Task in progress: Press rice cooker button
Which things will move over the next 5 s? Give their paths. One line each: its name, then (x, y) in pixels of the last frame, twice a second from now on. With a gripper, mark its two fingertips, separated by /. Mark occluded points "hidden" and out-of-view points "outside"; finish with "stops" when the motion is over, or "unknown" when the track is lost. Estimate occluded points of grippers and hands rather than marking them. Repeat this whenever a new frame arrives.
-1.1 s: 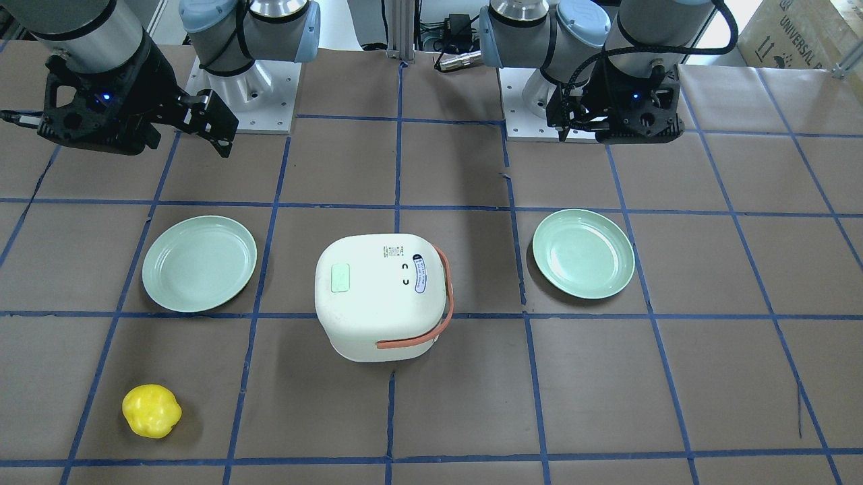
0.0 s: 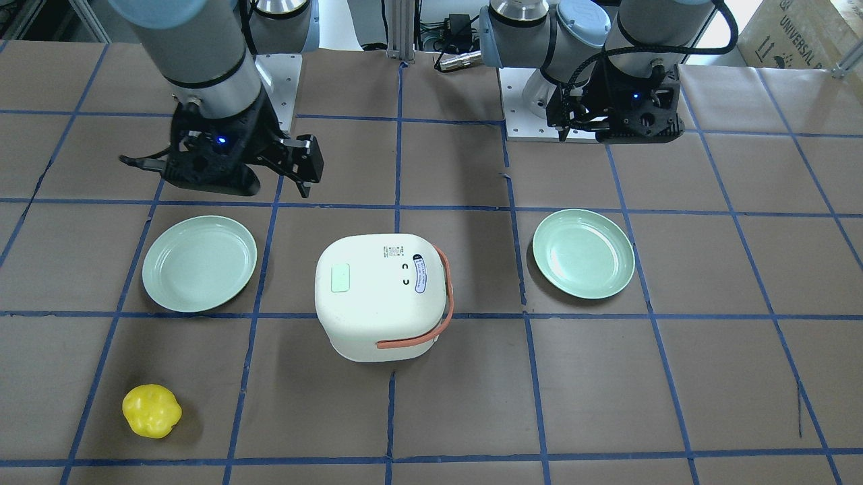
robot's right gripper: (304, 191)/(244, 184) (323, 222)/(311, 221) (332, 257)/(330, 257) (336, 277)/(334, 277) (340, 282)/(334, 282) (339, 275)/(329, 275) (337, 275)/(330, 274) (338, 275)/(332, 275) (339, 277)/(334, 277) (341, 277)/(336, 277) (337, 272)/(330, 272)

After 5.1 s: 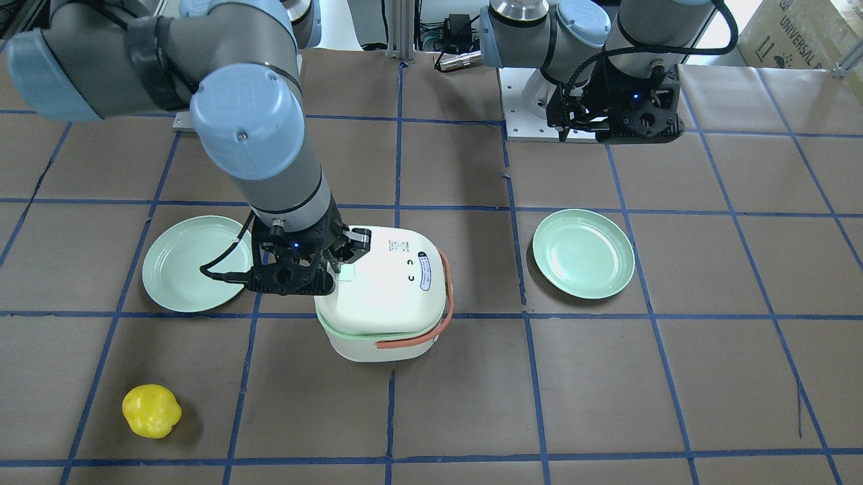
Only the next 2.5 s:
white rice cooker lid: (382, 280) (427, 252) (436, 248) stops
robot's right gripper: (336, 267)/(327, 267) (337, 233)/(277, 232) (289, 197)/(221, 197) (254, 174)/(188, 171) (241, 177)/(171, 173) (230, 182)/(161, 178)

